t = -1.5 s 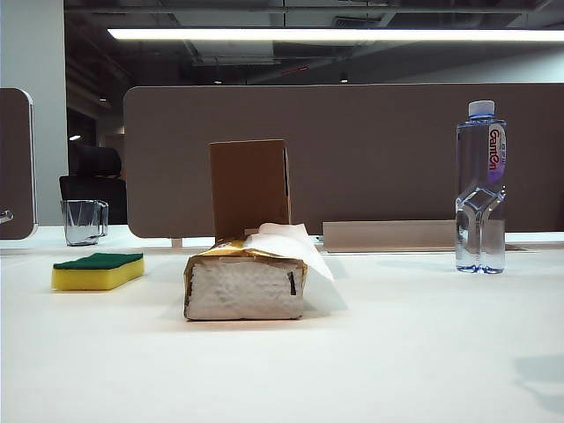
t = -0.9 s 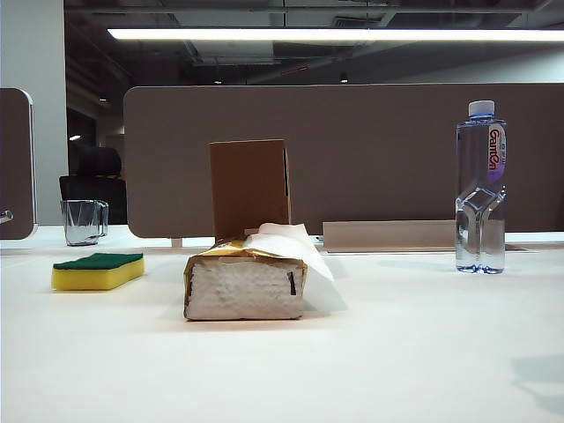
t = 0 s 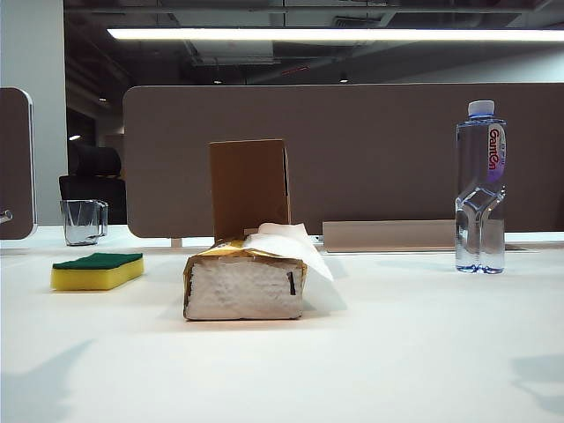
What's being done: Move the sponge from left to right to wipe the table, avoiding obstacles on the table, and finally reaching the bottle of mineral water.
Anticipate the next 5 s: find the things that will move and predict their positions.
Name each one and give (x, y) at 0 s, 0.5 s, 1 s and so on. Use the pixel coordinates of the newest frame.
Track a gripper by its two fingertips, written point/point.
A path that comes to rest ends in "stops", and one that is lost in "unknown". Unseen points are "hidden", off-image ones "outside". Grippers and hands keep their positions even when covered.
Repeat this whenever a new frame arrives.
robot's left gripper: outside outside outside (27, 148)/(88, 126) (39, 206)/(94, 179) (49, 259)/(101, 236) (67, 260)/(115, 240) (76, 273)/(125, 255) (79, 276)/(119, 263) (97, 278)/(122, 270) (108, 274)/(109, 274)

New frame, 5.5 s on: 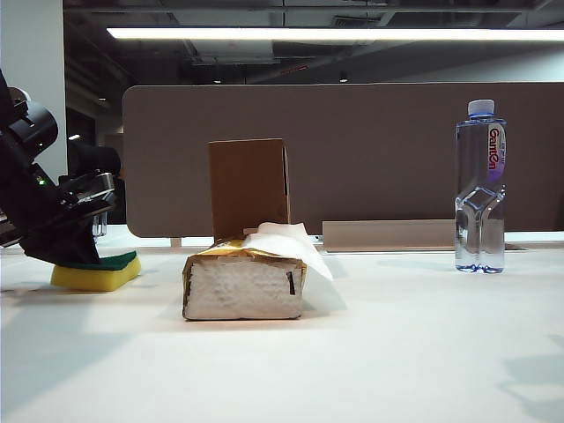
yellow and green sponge: (96, 272) (89, 275) (73, 281) (55, 289) (27, 301) (0, 318) (1, 325) (13, 339) (37, 345) (87, 350) (155, 347)
robot's left gripper: (104, 281)/(105, 281) (98, 285)/(99, 284) (84, 291)/(85, 291) (62, 300)/(63, 300) (34, 313)/(35, 312) outside (12, 347)/(14, 346) (12, 349)/(14, 348) (49, 347)/(51, 346) (106, 354)/(107, 353) (165, 343)/(167, 342)

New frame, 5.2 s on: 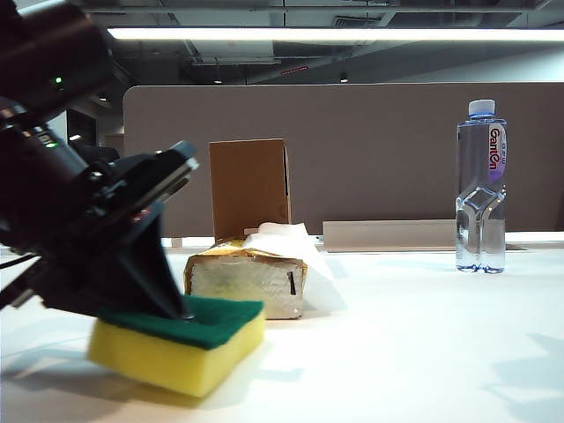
yellow and green sponge: (177, 345) (202, 347) (211, 348) (220, 350) (229, 350) stops
robot's left gripper: (189, 335)/(190, 334) (218, 347)/(219, 346) (214, 351)/(227, 343) (210, 353)/(247, 327) (211, 354)/(245, 329) (186, 348)/(241, 312) (173, 284)/(224, 249) (138, 163)/(186, 144) (44, 84)/(93, 70) outside/(40, 48) outside/(10, 5)
robot's right gripper: outside outside outside outside outside outside outside outside outside outside (549, 47)/(559, 60)

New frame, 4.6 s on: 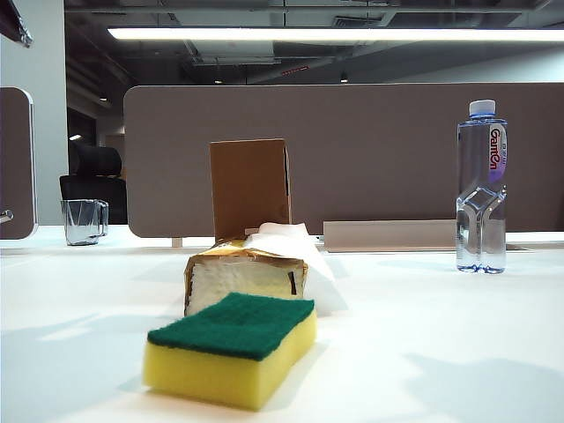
yellow and green sponge: (229, 350) (229, 350) (229, 350) (229, 350) (229, 350) (229, 350) (229, 350) (229, 350) (228, 350) (223, 351) (212, 351)
robot's left gripper: outside/(37, 45) outside outside outside outside outside outside stops
robot's right gripper: outside (534, 57)/(546, 74) (427, 46)/(448, 84) (375, 63)/(412, 123) (321, 122)/(370, 184) (280, 208)/(342, 270) (221, 250)/(294, 310) (227, 272)/(310, 333) (215, 280)/(296, 337) (221, 300)/(305, 356) (191, 309)/(277, 366)

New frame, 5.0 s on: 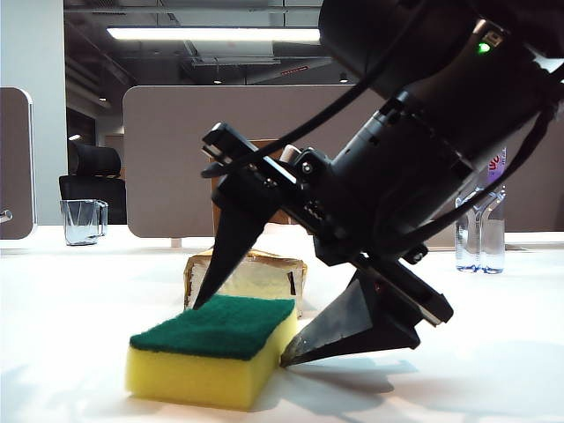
yellow and green sponge: (211, 351) (210, 350) (207, 350) (206, 347) (212, 346) (231, 347) (272, 345) (323, 341) (378, 335) (440, 333) (501, 332)
robot's right gripper: (191, 309)/(277, 366) (208, 319)/(291, 368) (221, 337)/(278, 369) (228, 349)/(261, 369) (243, 367)/(247, 370) (264, 370)/(269, 372) (306, 366)/(311, 368) (346, 361)/(350, 363) (400, 354)/(404, 355) (450, 351)/(454, 352) (514, 351)/(518, 353)

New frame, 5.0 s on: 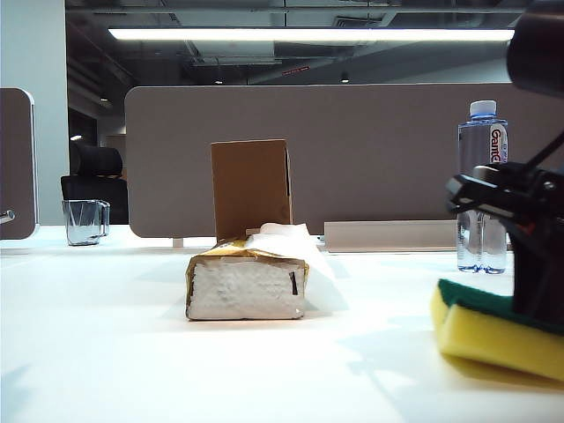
yellow and green sponge: (506, 332) (559, 321) hidden hidden (562, 302) (560, 290) (552, 279) (538, 274) (535, 273) (520, 273) (520, 273)
robot's right gripper: (518, 351)/(523, 353) outside outside outside outside outside (560, 294)/(562, 295) (538, 287)/(541, 288) (532, 286)/(537, 287) (520, 277)/(543, 283) (526, 244)/(555, 251)

